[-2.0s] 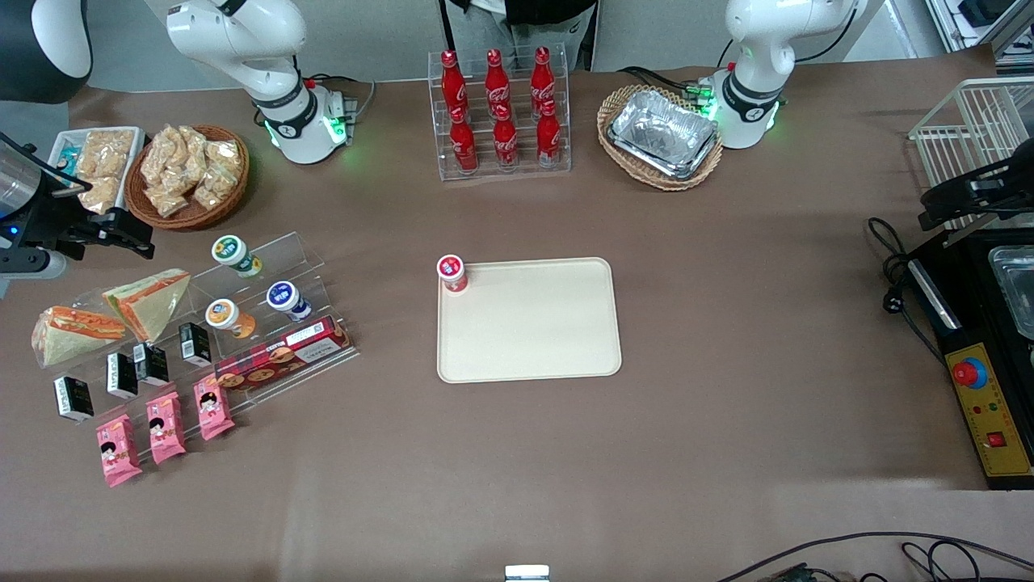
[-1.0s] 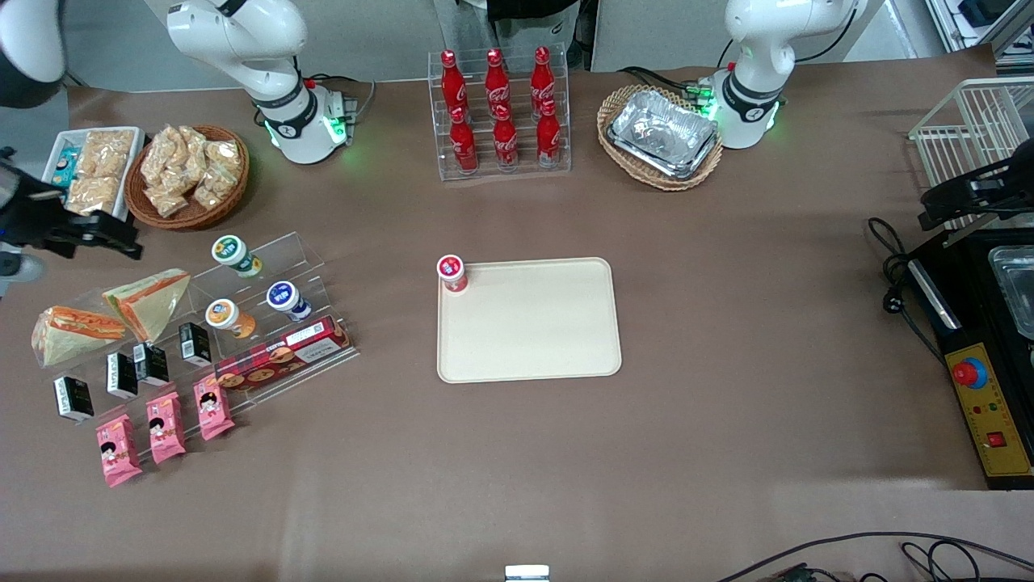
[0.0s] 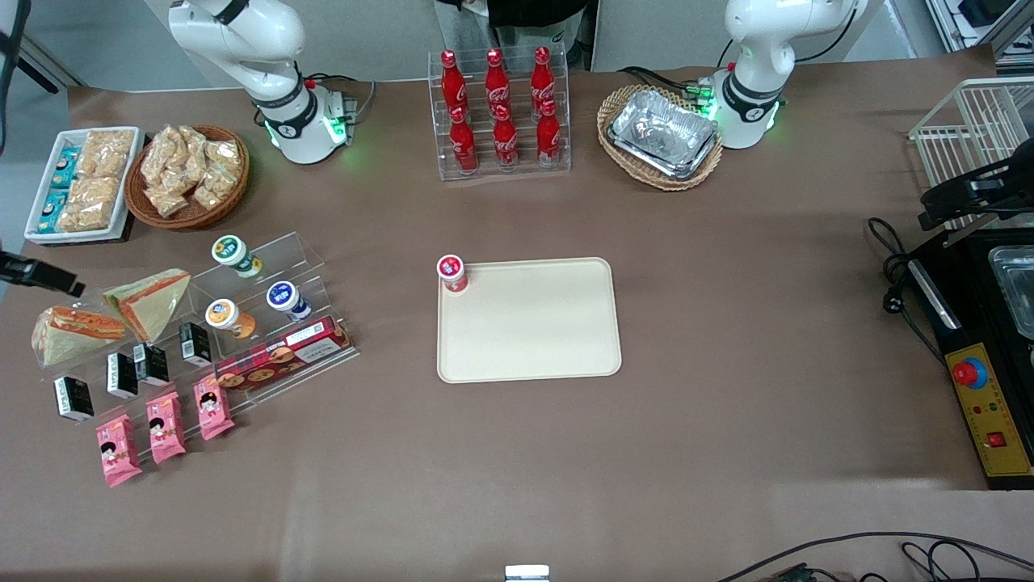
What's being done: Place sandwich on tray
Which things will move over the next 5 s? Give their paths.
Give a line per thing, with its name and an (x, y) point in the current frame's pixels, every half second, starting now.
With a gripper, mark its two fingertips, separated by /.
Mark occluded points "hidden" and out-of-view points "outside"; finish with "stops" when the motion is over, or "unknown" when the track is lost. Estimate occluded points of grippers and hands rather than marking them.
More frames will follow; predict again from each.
wrapped triangular sandwich: (76, 333) (76, 333) (76, 333) (76, 333) (76, 333) (76, 333) (76, 333) (79, 330) (89, 322) (112, 314) (242, 302)
left gripper: (81, 294)/(82, 285) (39, 310)/(43, 300) (38, 329)/(39, 296) (41, 344)/(40, 293) (55, 346)/(61, 296) (58, 351)/(66, 301) (70, 349)/(72, 311) (78, 340)/(70, 317) (88, 332)/(78, 314) (111, 323)/(100, 308) (236, 303)/(246, 288)

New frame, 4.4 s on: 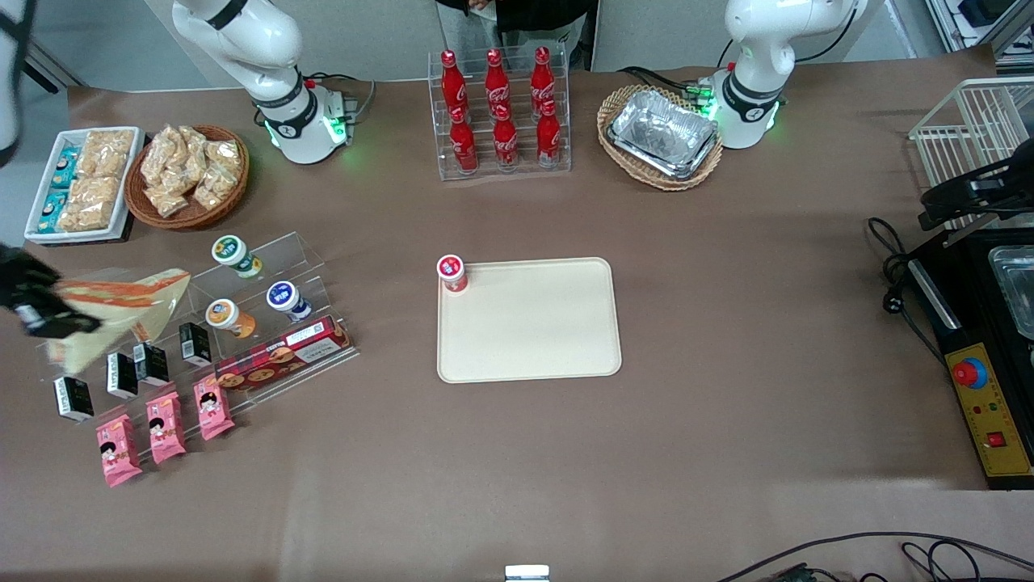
wrapped triangular sandwich: (97, 315) (228, 303) (358, 291) (436, 298) (483, 318) (506, 331) (511, 340) (515, 346) stops
left gripper: (97, 325)/(84, 310) (222, 305)/(230, 291) (346, 285)/(376, 271) (430, 293)/(457, 279) (489, 317)/(501, 304) (515, 334)/(520, 320) (515, 345)/(519, 329) (517, 354)/(520, 335) (514, 364)/(517, 335) (509, 381)/(512, 341) (494, 368)/(497, 332)

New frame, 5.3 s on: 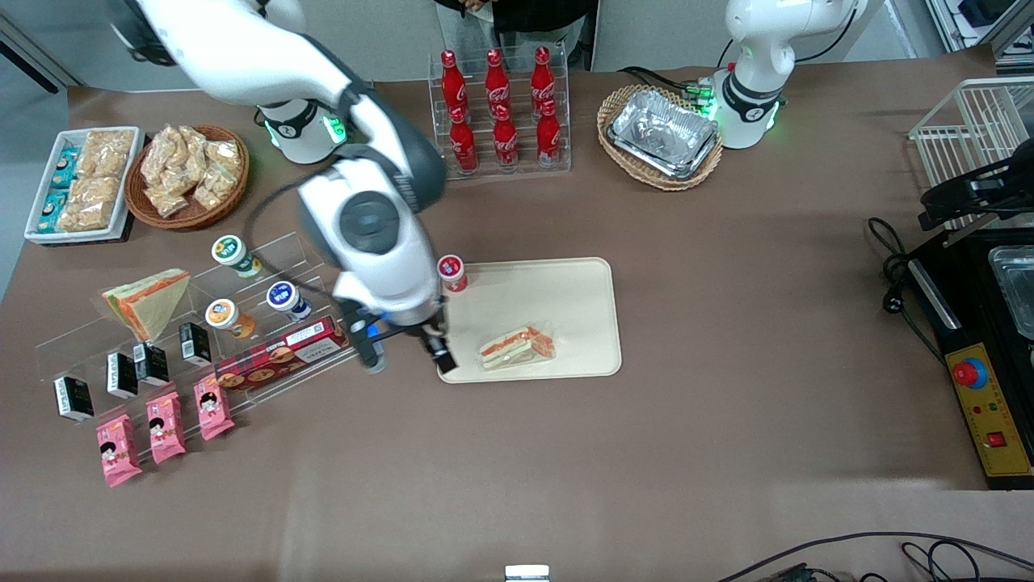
left gripper: (448, 370)/(443, 339) (441, 368)/(432, 338) (434, 365)/(421, 337) (430, 363)/(413, 336) (429, 362)/(413, 335) (429, 360)/(412, 334) stops

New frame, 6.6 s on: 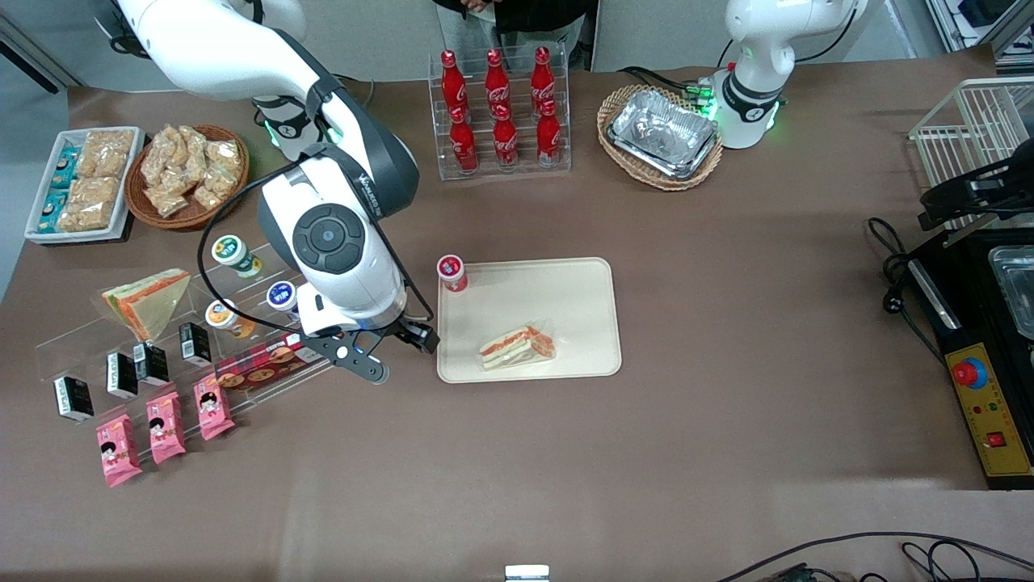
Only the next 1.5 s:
left gripper: (433, 349)/(420, 328) (394, 335)/(381, 315) (354, 321)/(343, 302) (328, 312)/(317, 293)

